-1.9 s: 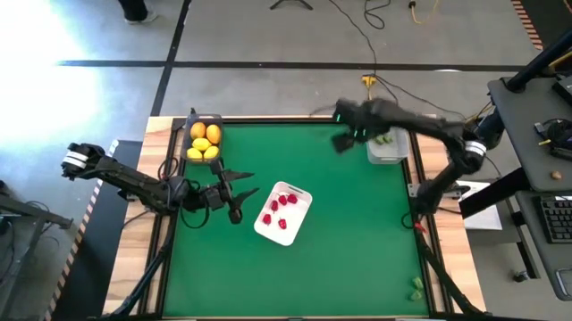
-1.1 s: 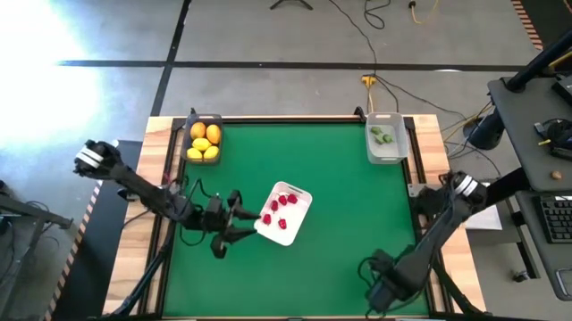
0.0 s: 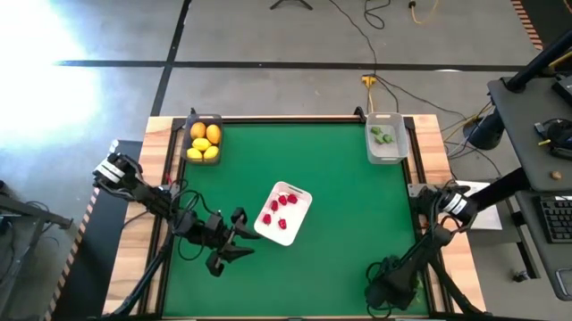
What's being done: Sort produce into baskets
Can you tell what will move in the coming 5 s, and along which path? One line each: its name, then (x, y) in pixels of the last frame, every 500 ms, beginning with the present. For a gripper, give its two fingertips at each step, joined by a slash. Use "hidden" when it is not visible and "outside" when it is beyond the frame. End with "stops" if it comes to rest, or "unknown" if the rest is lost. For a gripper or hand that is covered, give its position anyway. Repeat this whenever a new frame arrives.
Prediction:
green vegetable piece: (417, 283) (417, 284) hidden hidden hidden hidden (374, 149) stops
robot's left gripper: (259, 239)/(254, 251) (258, 238)/(253, 250) (252, 231)/(249, 245) (258, 222)/(257, 235) (258, 222)/(258, 235) stops
robot's right gripper: (418, 294)/(425, 277) (420, 288)/(423, 278) (415, 288)/(417, 284) (376, 201)/(377, 197) (377, 134)/(381, 133) (378, 136)/(386, 135) (357, 156)/(365, 153) (384, 267)/(397, 261) (408, 304)/(424, 292) (412, 312)/(424, 301) (412, 311)/(419, 304)

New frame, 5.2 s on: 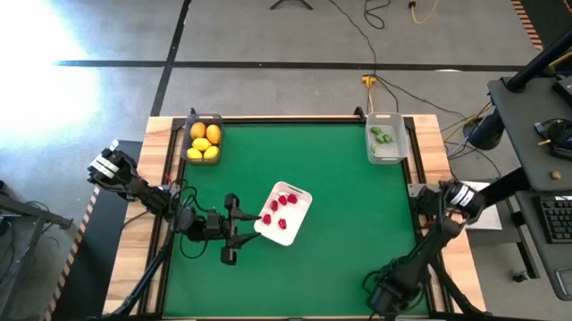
robot's left gripper: (261, 219)/(260, 232) (262, 218)/(262, 231) (262, 218)/(262, 231) (262, 215)/(262, 228) (254, 208)/(255, 219) (251, 218)/(250, 226) (274, 206)/(274, 210) (259, 180)/(259, 183) (238, 183)/(238, 186) (234, 185)/(234, 187) (228, 184)/(228, 187)
robot's right gripper: (410, 307)/(414, 303) (366, 230)/(370, 227) (382, 136)/(386, 136) (383, 145)/(389, 145) (374, 142)/(383, 141) (307, 177)/(308, 174) (291, 211)/(291, 210) (327, 195)/(327, 195) (357, 196)/(357, 196) (365, 201)/(365, 201) (362, 202)/(362, 202)

